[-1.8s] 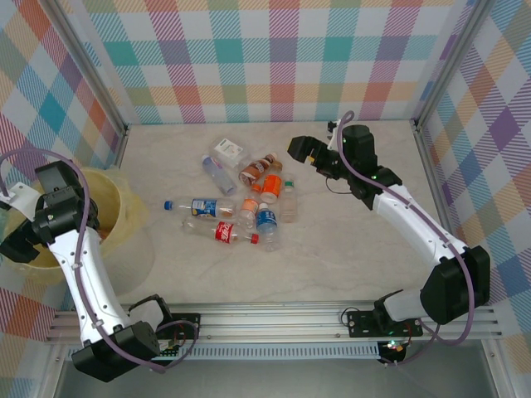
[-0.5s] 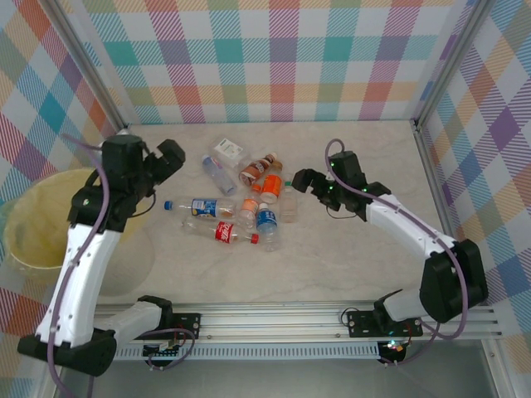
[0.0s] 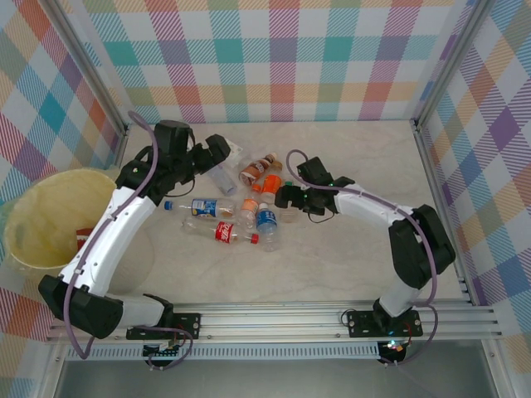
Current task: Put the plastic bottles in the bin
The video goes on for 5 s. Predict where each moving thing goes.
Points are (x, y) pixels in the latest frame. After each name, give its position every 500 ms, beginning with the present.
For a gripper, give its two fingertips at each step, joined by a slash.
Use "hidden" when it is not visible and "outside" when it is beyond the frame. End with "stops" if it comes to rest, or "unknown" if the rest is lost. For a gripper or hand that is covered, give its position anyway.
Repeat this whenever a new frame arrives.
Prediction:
clear bottle with green cap: (288, 200) (288, 200) (287, 191) (285, 182) (280, 179) (266, 182) (261, 185) (256, 182) (211, 168) (158, 158) hidden
robot's left gripper: (197, 165)/(223, 148) (199, 164)/(225, 148) (196, 166)/(223, 149) (204, 180)/(229, 163) (234, 178)/(256, 165) (250, 180)/(272, 171) (259, 185)/(274, 179) (255, 180)/(268, 174) (220, 168)/(235, 161) (147, 153)/(168, 144) (58, 182)/(82, 167)
robot's right gripper: (280, 202)/(305, 206) (280, 207)/(300, 208) (283, 207)/(299, 207) (286, 203)/(301, 204) (270, 192)/(282, 191) (258, 200)/(268, 198) (255, 197)/(264, 195) (249, 200)/(263, 193) (268, 190)/(289, 177) (284, 177)/(311, 171) (283, 180)/(310, 174)

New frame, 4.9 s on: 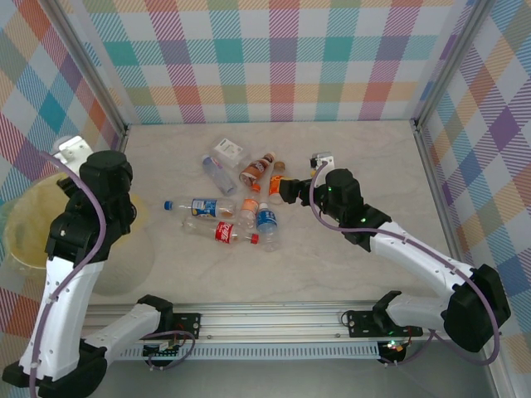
pale blue bottle with white cap: (219, 175) (219, 175) (219, 175) (219, 175) (219, 175) (219, 175) (219, 175) (219, 175) (213, 164) (183, 139) (148, 118)
robot's left gripper: (72, 174)/(96, 159) (48, 222)/(67, 204) (53, 231)/(80, 203) (64, 218)/(94, 187) (111, 194)/(135, 166) (189, 178)/(220, 163) (200, 178)/(226, 165) (207, 182)/(227, 172) (213, 179)/(226, 172) (188, 139)/(201, 132) (88, 151)/(104, 140)
robot's right gripper: (283, 180)/(310, 174) (281, 180)/(308, 175) (282, 183)/(309, 177) (284, 180)/(311, 177) (293, 180)/(320, 184) (301, 182)/(328, 190) (317, 186)/(344, 193) (323, 188)/(352, 195) (316, 191)/(344, 194) (293, 192)/(319, 185) (286, 189)/(311, 183)

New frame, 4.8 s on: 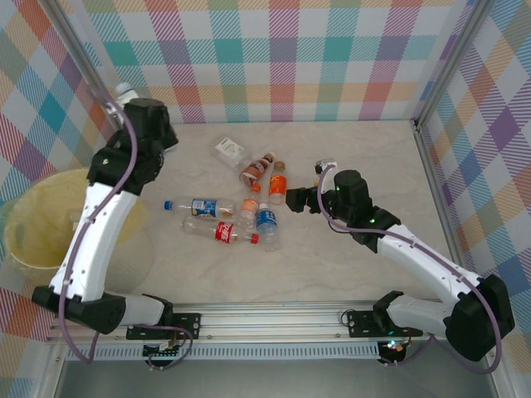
pale blue bottle with white cap: (148, 118) hidden hidden hidden hidden hidden hidden (85, 239) stops
orange-label bottle with gold cap: (278, 182) (278, 182) (278, 182) (278, 182) (278, 182) (283, 180) (289, 178) (295, 175) (280, 169) (266, 166) (261, 165)
robot's left gripper: (141, 132)/(157, 123) (56, 186)/(73, 171) (51, 222)/(78, 198) (89, 198)/(119, 171) (139, 179)/(159, 157) (154, 176)/(174, 156) (188, 169)/(210, 153) (221, 168)/(243, 154) (248, 173)/(269, 161) (263, 166)/(280, 158) (267, 165)/(279, 159)
robot's right gripper: (288, 191)/(314, 184) (283, 186)/(309, 180) (275, 182)/(299, 175) (276, 178)/(303, 180) (271, 185)/(293, 188) (274, 192)/(290, 194) (278, 195)/(293, 196) (286, 190)/(301, 192) (270, 183)/(282, 181) (258, 187)/(267, 183) (256, 185)/(266, 182)

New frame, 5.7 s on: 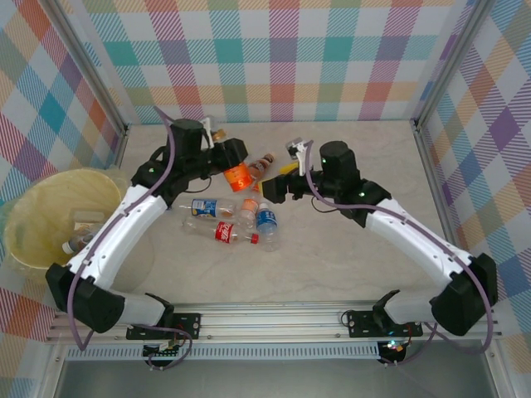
orange-label bottle with gold cap: (231, 162) (155, 149) hidden hidden hidden hidden (61, 255) stops
robot's left gripper: (229, 155)/(244, 149) (142, 135)/(163, 127) (49, 169)/(71, 152) (23, 225)/(41, 206) (21, 246)/(45, 220) (48, 221)/(75, 187) (142, 163)/(167, 143) (177, 159)/(204, 144) (174, 168)/(201, 152) stops
robot's right gripper: (260, 184)/(279, 172) (273, 171)/(299, 162) (269, 170)/(295, 163) (263, 164)/(289, 157) (261, 163)/(287, 156) (269, 162)/(296, 160) (252, 162)/(275, 153) (248, 153)/(273, 153) (246, 169)/(270, 172) (255, 174)/(276, 177) (261, 175)/(274, 175)

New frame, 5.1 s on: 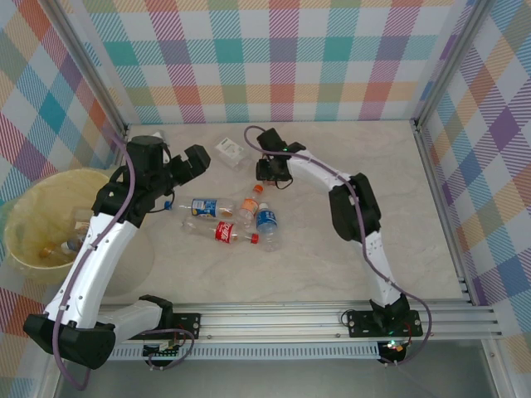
brown coffee bottle: (267, 165) (265, 153) (262, 165) (260, 167) (257, 170) (253, 172) (228, 164) (203, 157) hidden (54, 177) (36, 209)
robot's left gripper: (176, 171)/(203, 156) (203, 176)/(224, 159) (247, 178)/(266, 165) (259, 176)/(273, 165) (263, 176)/(273, 169) (253, 176)/(264, 168) (230, 172)/(242, 165) (198, 153)/(213, 147) (134, 151)/(155, 144) (63, 178)/(86, 167) (33, 233)/(52, 219)
robot's right gripper: (262, 175)/(275, 175) (263, 169)/(276, 168) (261, 184)/(271, 182) (260, 188)/(269, 185) (258, 190)/(270, 186) (264, 190)/(284, 180) (296, 179)/(324, 179) (302, 175)/(331, 180) (298, 170)/(326, 175) (295, 167)/(323, 173) (296, 159)/(325, 165)

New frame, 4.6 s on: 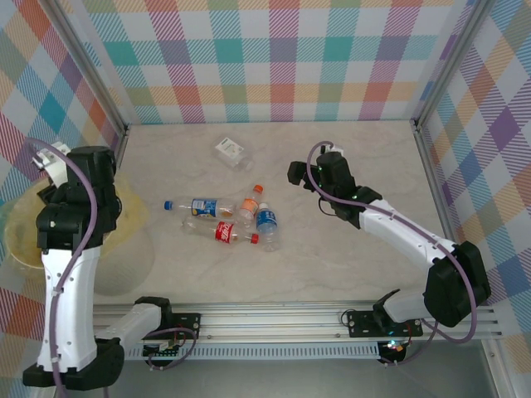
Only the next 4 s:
brown coffee bottle: (54, 177) (32, 217) hidden hidden hidden (93, 240) stops
robot's left gripper: (50, 190)/(72, 178) (30, 238)/(53, 221) (33, 228)/(63, 202) (100, 190)/(126, 168) (184, 154)/(214, 141) (224, 143)/(250, 129) (228, 155)/(249, 140) (228, 165)/(248, 150) (226, 163)/(244, 153)
robot's right gripper: (296, 167)/(324, 173) (296, 158)/(325, 165) (295, 161)/(323, 167) (293, 161)/(321, 167) (300, 163)/(327, 171) (314, 169)/(342, 176) (318, 174)/(348, 179) (321, 173)/(352, 177) (321, 173)/(352, 177)

